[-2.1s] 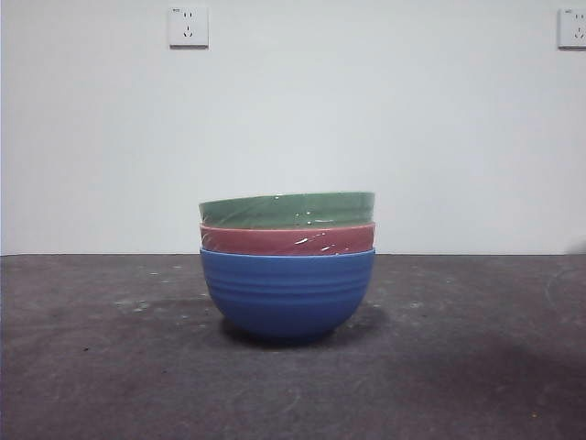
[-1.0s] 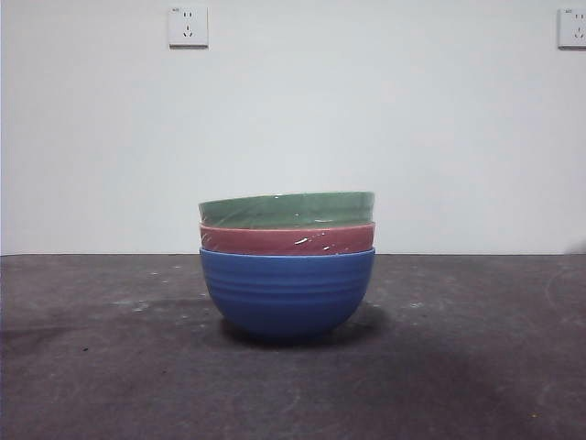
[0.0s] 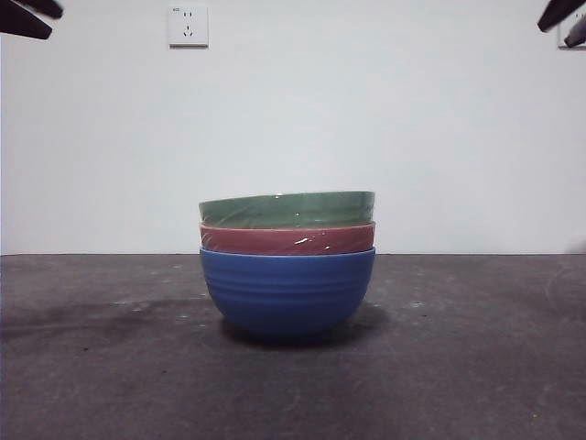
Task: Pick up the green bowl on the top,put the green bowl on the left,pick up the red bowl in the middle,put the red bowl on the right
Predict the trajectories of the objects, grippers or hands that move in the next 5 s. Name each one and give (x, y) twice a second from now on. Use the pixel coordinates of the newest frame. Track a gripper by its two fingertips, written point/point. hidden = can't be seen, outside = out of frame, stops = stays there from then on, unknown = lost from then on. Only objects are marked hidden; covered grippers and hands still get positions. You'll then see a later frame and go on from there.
green bowl: (287, 243) (287, 243) (287, 243) (285, 243) (262, 149) (153, 136) (89, 240) (91, 291) stops
left gripper: (49, 34)/(60, 13) (184, 65)/(213, 29) (271, 160)/(297, 145) (292, 208)/(307, 210) (278, 112)/(286, 117) (185, 101)/(193, 107) (126, 210)/(135, 218) (118, 244)/(145, 248) outside outside outside
right gripper: (541, 28)/(568, 44) (535, 24)/(573, 47) (534, 23)/(574, 48) (534, 23)/(574, 48) (534, 23)/(574, 48) (534, 25)/(575, 50) (534, 26)/(575, 50) (524, 20)/(563, 48) (423, 72)/(461, 94) (353, 153)/(382, 162) (348, 219)/(360, 219)

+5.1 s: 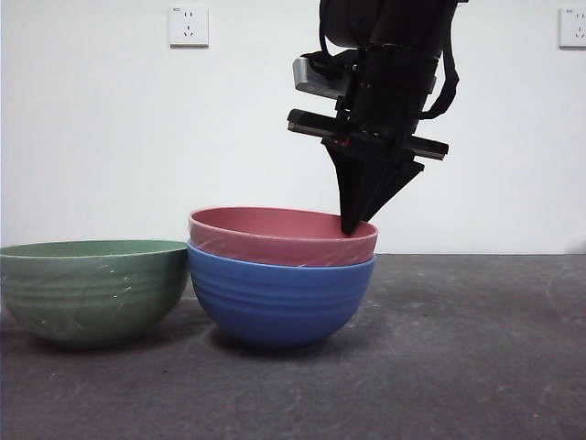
red bowl: (282, 262) (398, 162) (454, 210) (479, 292) stops
right gripper: (347, 233)/(355, 231) (459, 123)/(466, 121) (508, 170)/(526, 167) (526, 253)/(555, 250) outside outside outside outside outside outside outside

